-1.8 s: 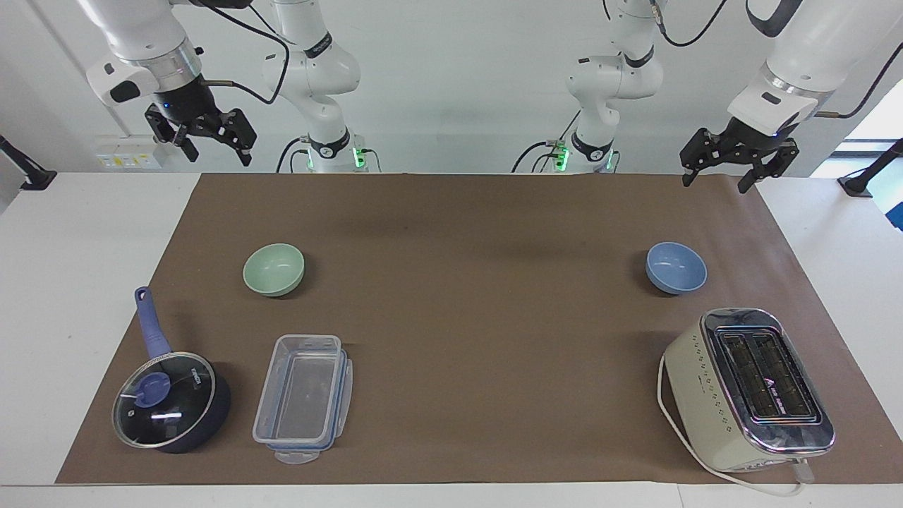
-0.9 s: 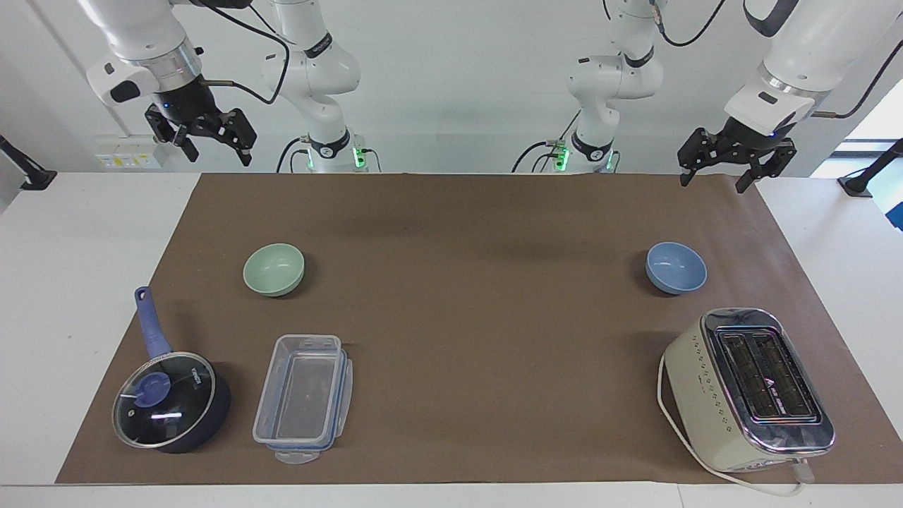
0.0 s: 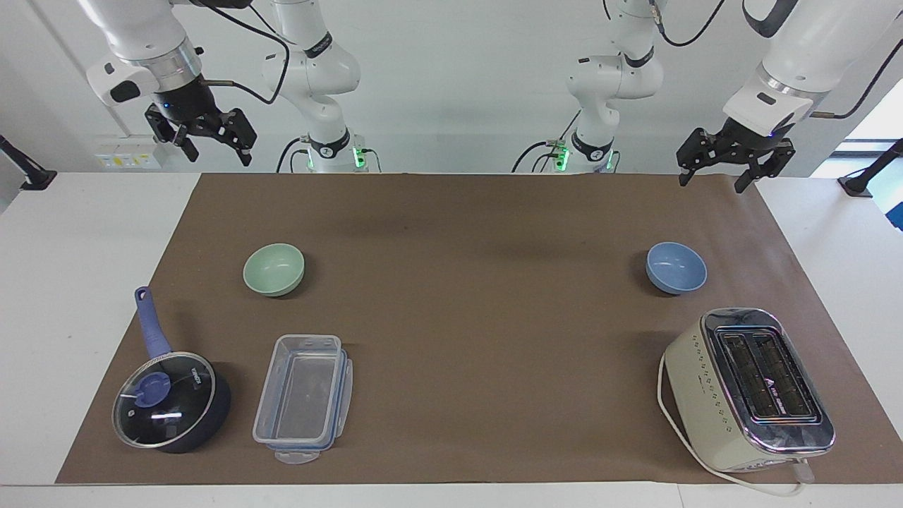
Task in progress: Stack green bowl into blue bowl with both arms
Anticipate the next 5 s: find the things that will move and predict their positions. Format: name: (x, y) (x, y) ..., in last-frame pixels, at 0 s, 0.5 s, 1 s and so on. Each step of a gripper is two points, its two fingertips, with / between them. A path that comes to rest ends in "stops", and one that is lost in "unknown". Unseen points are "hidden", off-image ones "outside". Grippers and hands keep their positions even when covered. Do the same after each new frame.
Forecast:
robot's left gripper: (686, 182)/(738, 188) (686, 182)/(738, 188) (686, 182)/(738, 188) (686, 182)/(738, 188) (685, 182)/(737, 188) (684, 183)/(736, 188) (685, 182)/(737, 188) (685, 182)/(737, 188) (685, 182)/(737, 188) (685, 182)/(737, 188) (700, 195)/(750, 202)

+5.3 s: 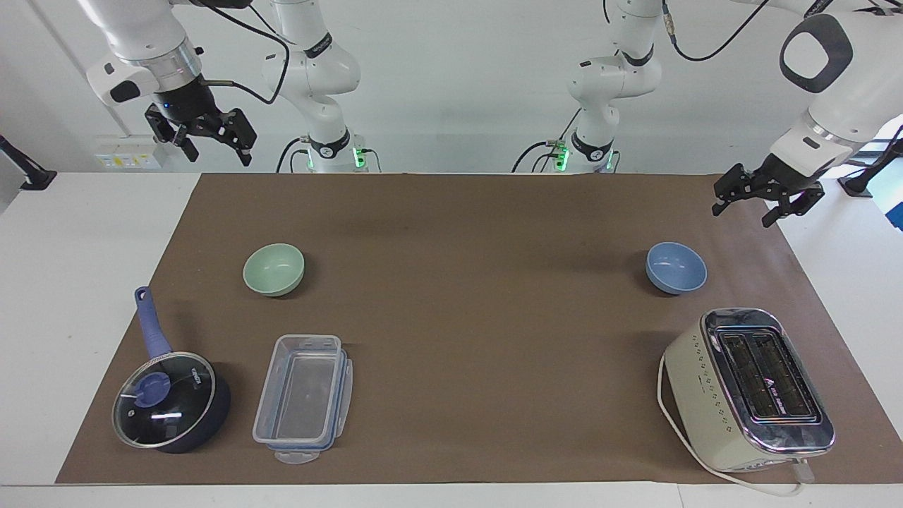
blue bowl: (676, 268) (676, 268) (676, 268) (676, 268) (671, 263) (661, 248) (606, 247) (551, 246) (501, 243) (484, 253) (484, 254)
robot's left gripper: (719, 213)/(766, 223) (709, 243)/(748, 256) (692, 263)/(726, 276) (688, 271)/(706, 278) (697, 273)/(698, 274) (688, 258)/(690, 259) (632, 255)/(633, 256) (563, 254)/(565, 254) (524, 247)/(525, 248) (508, 256)/(510, 257) (509, 257)/(511, 257)

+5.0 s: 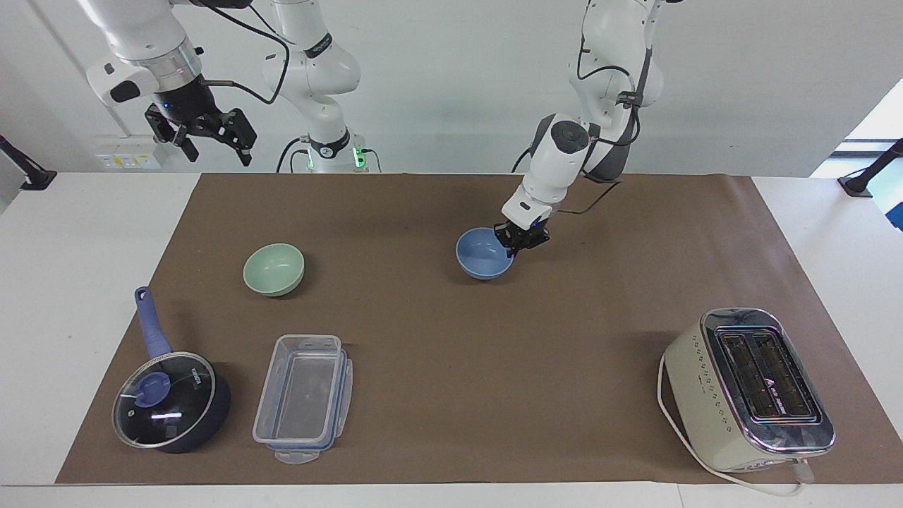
green bowl: (274, 270) (274, 270) (274, 270) (274, 270) (274, 270) (274, 270) (274, 270) (274, 270) (274, 269) (272, 265) (294, 246)
robot's left gripper: (509, 257)/(511, 257) (501, 254)/(521, 255) (533, 236)/(573, 240) (623, 205)/(670, 214) (678, 184)/(730, 193) (675, 173)/(726, 182) stops
robot's right gripper: (196, 158)/(246, 162) (196, 158)/(246, 162) (196, 158)/(246, 162) (196, 158)/(246, 162) (197, 174)/(247, 174) (213, 239)/(257, 235) (222, 269)/(262, 262) (232, 270)/(270, 263) (242, 271)/(259, 268) (242, 272)/(244, 272) (260, 254)/(262, 254)

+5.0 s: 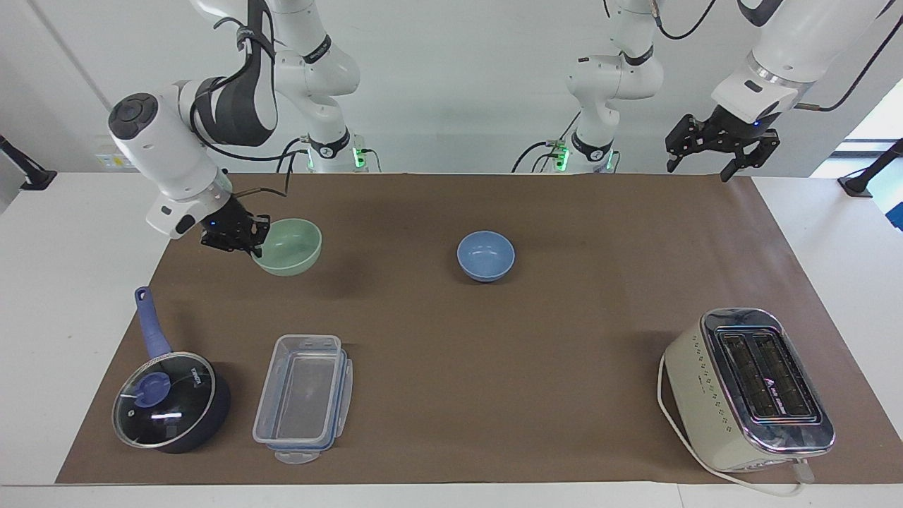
green bowl: (288, 247) (366, 240) (450, 237) (497, 241) (493, 246) (491, 248) stops
robot's right gripper: (255, 256)/(257, 255) (335, 245)/(337, 245) (417, 239)/(420, 239) (466, 241)/(468, 241) (463, 247)/(466, 247) (461, 248)/(464, 248) (461, 250)/(463, 250) (461, 250)/(463, 250) (461, 250)/(463, 250) (459, 250)/(465, 250) (452, 250)/(472, 250)

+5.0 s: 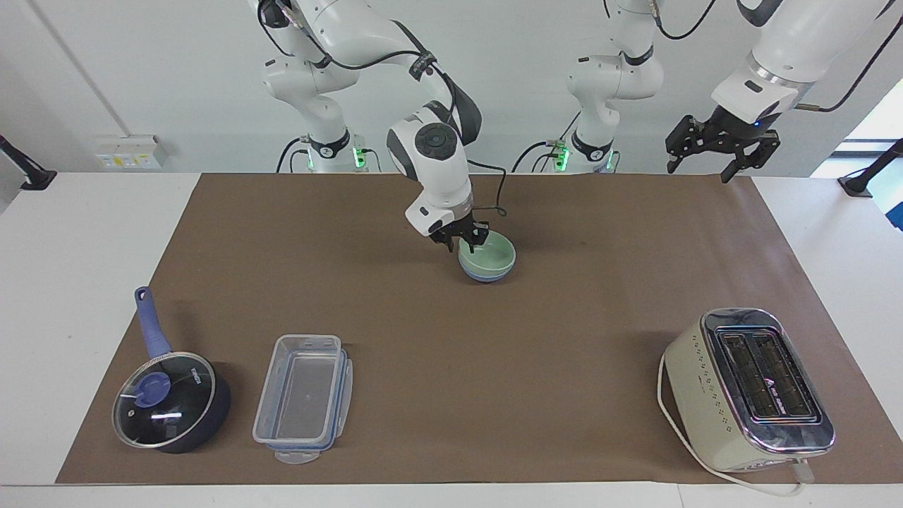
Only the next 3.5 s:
robot's right gripper: (453, 250)/(471, 250) (403, 253)/(444, 255) (338, 235)/(383, 240) (288, 190)/(336, 198) (217, 167)/(267, 174) (190, 163)/(240, 170) (195, 163)/(245, 168) (197, 162)/(247, 167)

